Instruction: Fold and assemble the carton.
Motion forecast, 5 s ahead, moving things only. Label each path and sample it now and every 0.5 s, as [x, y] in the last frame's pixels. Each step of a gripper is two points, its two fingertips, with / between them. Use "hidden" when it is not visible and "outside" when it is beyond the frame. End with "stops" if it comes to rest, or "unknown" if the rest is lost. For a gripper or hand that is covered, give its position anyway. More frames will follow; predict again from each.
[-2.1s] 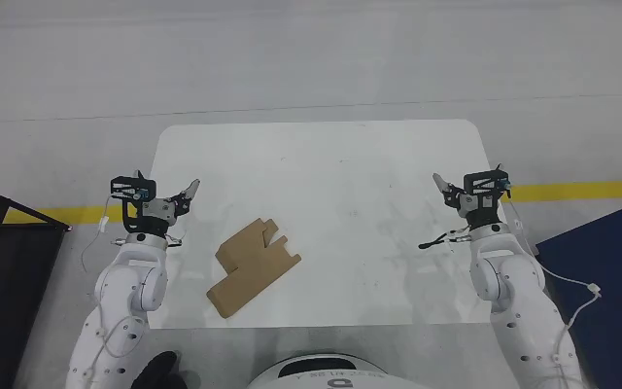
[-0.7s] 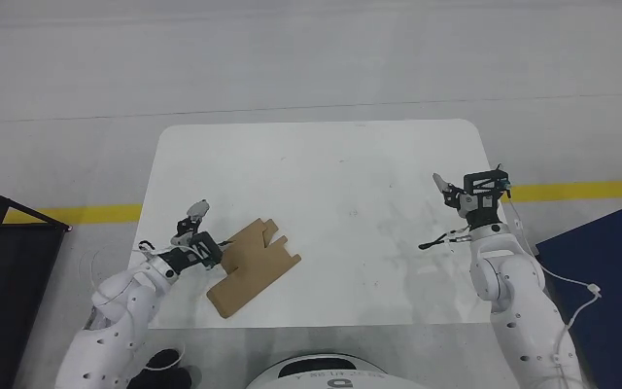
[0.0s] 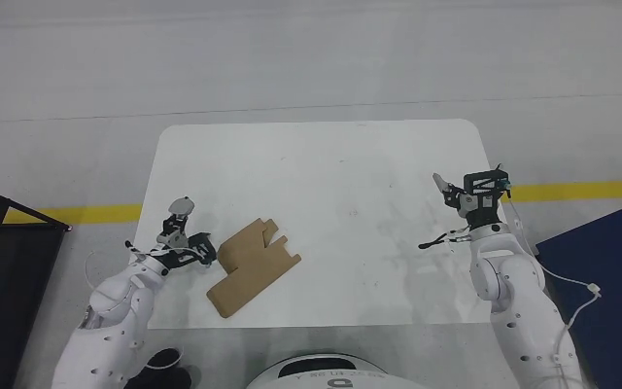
brown cardboard carton: [251, 267] [263, 272] [283, 283] [298, 282] [310, 278] [296, 236] [295, 231] [293, 226] [283, 189] [273, 146] [283, 161]
robot's left gripper: [185, 198]/[209, 236] [223, 214]/[238, 255] [251, 242]/[252, 283] [274, 259]/[266, 290] [286, 273]/[283, 280] [269, 238]/[269, 238] [262, 228]/[262, 229] [262, 228]/[262, 229] [251, 190]/[251, 191] [241, 166]/[241, 166] [252, 191]/[252, 190]

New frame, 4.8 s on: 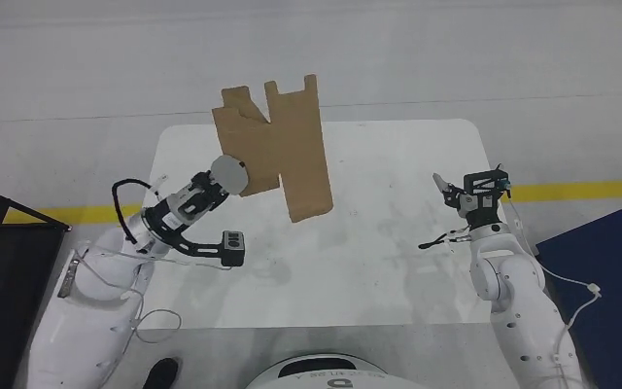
brown cardboard carton: [278, 147] [291, 182] [259, 152] [261, 169] [265, 164] [270, 165] [283, 187] [296, 209] [293, 211] [278, 191] [254, 145]
robot's left gripper: [245, 163]/[245, 163] [252, 193]/[252, 192] [208, 151]/[209, 151] [247, 187]/[248, 188] [272, 213]/[272, 213] [269, 204]/[269, 204] [285, 196]/[285, 197] [278, 227]/[278, 227] [231, 186]/[232, 186] [232, 188]/[232, 187] [247, 172]/[248, 173]

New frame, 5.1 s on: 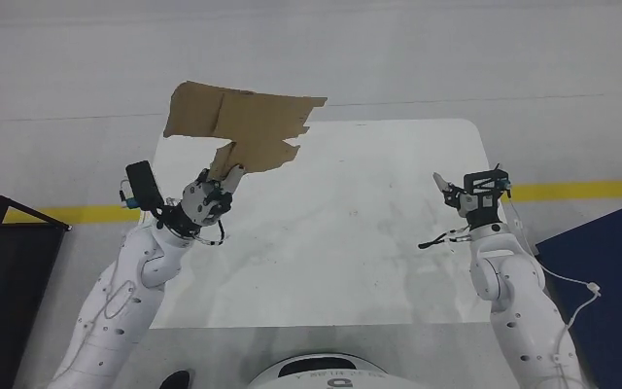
brown cardboard carton: [242, 124] [228, 111] [252, 118] [273, 135] [299, 159] [307, 161] [310, 166] [315, 173] [317, 178] [311, 180] [305, 182]
robot's left gripper: [243, 164]/[243, 165] [233, 154]/[233, 154] [244, 153]/[244, 153] [246, 154]/[245, 154] [278, 185]/[278, 185] [285, 188]/[285, 188] [269, 182]/[248, 177] [279, 180]/[255, 175] [282, 183]/[281, 183] [276, 176]/[276, 176] [292, 195]/[292, 196]
robot's right gripper: [431, 176]/[494, 166] [431, 176]/[494, 166] [364, 168]/[387, 137] [368, 167]/[373, 138] [364, 175]/[343, 159] [348, 168]/[347, 168] [351, 172]/[350, 172] [359, 175]/[359, 175] [352, 179]/[351, 179] [386, 170]/[370, 166] [380, 175]/[360, 163]

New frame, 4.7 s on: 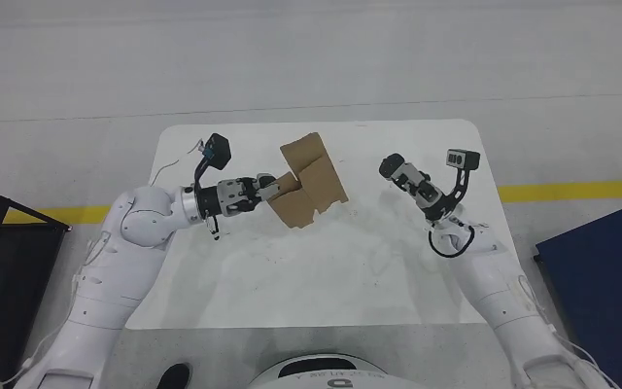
brown cardboard carton: [309, 181] [302, 184] [296, 186] [297, 183] [301, 179] [296, 185] [294, 189] [295, 187] [297, 186] [300, 187] [303, 188]
robot's left gripper: [282, 187]/[282, 187] [292, 189]/[292, 189] [289, 173]/[289, 173] [267, 154]/[267, 154] [268, 156]/[269, 157] [278, 165]/[278, 165] [279, 167]/[280, 168] [282, 174]/[282, 174] [278, 174]/[278, 174] [267, 155]/[267, 155] [287, 180]/[287, 179]
robot's right gripper: [410, 167]/[386, 158] [362, 186]/[341, 172] [340, 214]/[311, 198] [369, 189]/[338, 173] [370, 165]/[365, 166] [337, 182]/[340, 173] [326, 198]/[326, 181] [327, 197]/[332, 179] [342, 193]/[344, 173] [355, 186]/[351, 168] [348, 191]/[361, 163]

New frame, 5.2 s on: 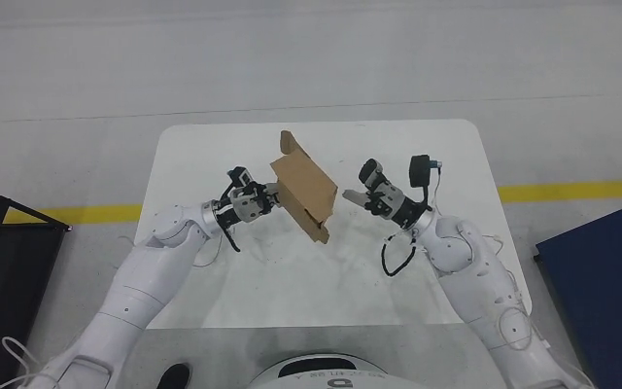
brown cardboard carton: [304, 189] [306, 190] [307, 191] [307, 196] [308, 198] [309, 196] [312, 201] [310, 202] [309, 199] [301, 182] [298, 172]
robot's left gripper: [290, 186]/[290, 185] [296, 194]/[296, 194] [290, 190]/[290, 189] [290, 192]/[289, 191] [294, 198]/[293, 198] [289, 191]/[289, 191] [293, 197]/[293, 196] [295, 201]/[295, 201] [296, 204]/[296, 204] [283, 181]/[283, 181] [287, 176]/[287, 176]
robot's right gripper: [346, 196]/[361, 164] [331, 208]/[354, 169] [339, 210]/[354, 169] [342, 216]/[353, 173] [329, 216]/[348, 174] [348, 209]/[361, 168] [334, 220]/[349, 176] [328, 221]/[346, 177] [324, 222]/[343, 179] [343, 216]/[354, 174] [331, 220]/[339, 181]

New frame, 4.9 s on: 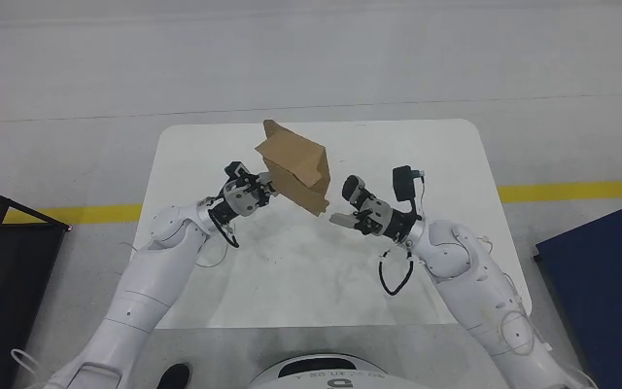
brown cardboard carton: [295, 168] [309, 186] [304, 182] [302, 181] [308, 189] [311, 193] [311, 196] [307, 191] [303, 182] [298, 173] [296, 172]
robot's left gripper: [284, 173]/[284, 173] [295, 188]/[295, 187] [293, 185]/[293, 185] [288, 183]/[288, 183] [292, 188]/[291, 188] [295, 192]/[295, 192] [297, 197]/[297, 197] [298, 202]/[298, 202] [289, 186]/[289, 185] [279, 175]/[279, 174] [275, 172]/[275, 172]
robot's right gripper: [333, 221]/[342, 182] [327, 220]/[336, 181] [323, 217]/[336, 179] [346, 211]/[353, 172] [343, 212]/[350, 173] [334, 219]/[345, 177] [329, 217]/[345, 176] [322, 217]/[341, 177] [338, 208]/[354, 169] [359, 222]/[367, 172] [337, 237]/[346, 183]

